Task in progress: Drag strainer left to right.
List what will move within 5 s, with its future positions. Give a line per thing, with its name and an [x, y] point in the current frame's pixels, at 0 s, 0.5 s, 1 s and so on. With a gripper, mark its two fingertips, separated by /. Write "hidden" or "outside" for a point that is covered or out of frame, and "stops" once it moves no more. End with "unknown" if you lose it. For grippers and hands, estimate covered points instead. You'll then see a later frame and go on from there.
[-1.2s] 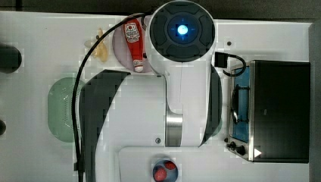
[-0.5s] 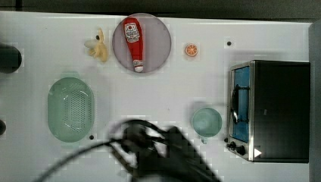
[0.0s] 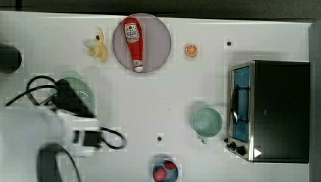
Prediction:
green oval strainer: [71, 109] [71, 109] [71, 109] [71, 109] [72, 108] [73, 108] [83, 108] [98, 108] [116, 106] [133, 104] [151, 104]
gripper: [94, 137]/[74, 110] [54, 137]/[44, 112] [60, 122]/[56, 99] [77, 118]/[76, 97] [89, 117]/[89, 97] [91, 116]/[92, 95] [99, 117]/[101, 97] [114, 116]/[115, 96] [136, 109]/[138, 89] [152, 111]/[153, 91] [165, 110]/[165, 90]

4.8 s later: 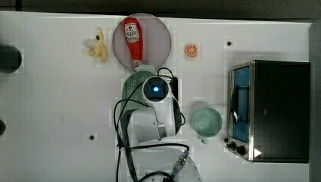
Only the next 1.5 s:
green oval strainer: [144, 103] [158, 106] [168, 108] [172, 108]
gripper: [159, 110]/[159, 90] [174, 114]/[174, 94] [181, 113]/[181, 93] [186, 116]/[185, 96]

